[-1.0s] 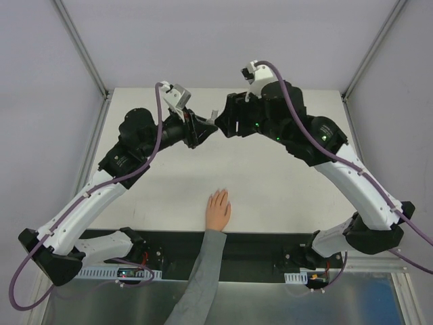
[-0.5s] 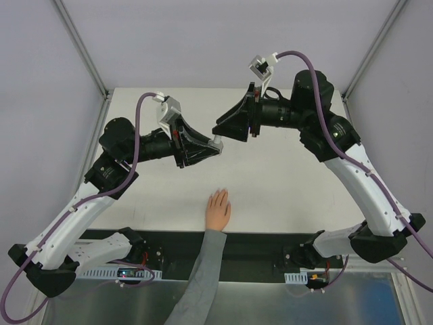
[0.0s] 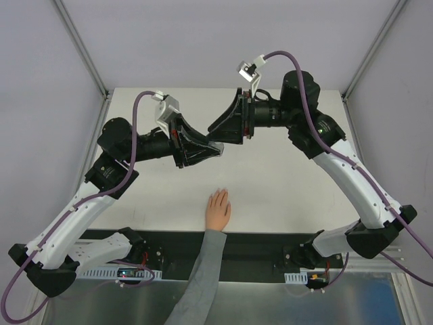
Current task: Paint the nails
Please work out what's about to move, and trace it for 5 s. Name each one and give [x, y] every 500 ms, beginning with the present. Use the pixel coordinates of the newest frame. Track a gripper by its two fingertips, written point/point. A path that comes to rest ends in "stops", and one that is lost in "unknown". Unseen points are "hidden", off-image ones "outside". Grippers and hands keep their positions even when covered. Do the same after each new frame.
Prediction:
clear nail polish bottle with white cap: [216, 145] [219, 136] [220, 129] [213, 133] [217, 144] [218, 139] [219, 124] [218, 127] [217, 140] [214, 135] [212, 130]
robot's left gripper: [220, 145]/[220, 149] [218, 137]/[220, 140] [222, 125]/[225, 128] [215, 137]/[217, 141] [219, 144]/[221, 148] [220, 138]/[222, 142] [225, 120]/[228, 123] [220, 130]/[223, 134] [219, 141]/[220, 145] [217, 136]/[218, 139] [213, 125]/[216, 128]
robot's right gripper: [207, 137]/[209, 129] [207, 128]/[208, 127] [221, 121]/[238, 117] [217, 130]/[230, 116] [211, 135]/[213, 129] [213, 128]/[213, 128] [225, 108]/[228, 107] [215, 132]/[231, 117] [212, 129]/[213, 123] [211, 127]/[211, 126] [214, 115]/[216, 115]

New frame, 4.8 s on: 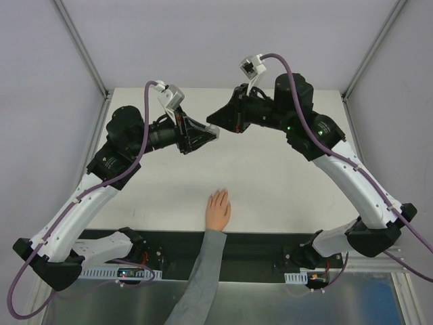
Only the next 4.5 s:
clear nail polish bottle with white cap: [212, 130] hidden hidden hidden hidden hidden hidden hidden hidden [279, 159]
robot's left gripper: [213, 128]/[215, 131] [211, 124]/[219, 130] [180, 128]/[197, 138] [182, 133]/[199, 141] [181, 135]/[198, 142] [179, 133]/[196, 139] [180, 133]/[197, 139] [179, 133]/[197, 140] [179, 132]/[197, 140] [175, 124]/[195, 131]
robot's right gripper: [208, 119]/[209, 118] [216, 118]/[218, 117] [247, 140]/[249, 139] [278, 144]/[280, 144] [289, 143]/[291, 143] [286, 144]/[288, 144] [283, 148]/[285, 149] [281, 151]/[285, 152] [277, 150]/[287, 151] [281, 122]/[297, 123]

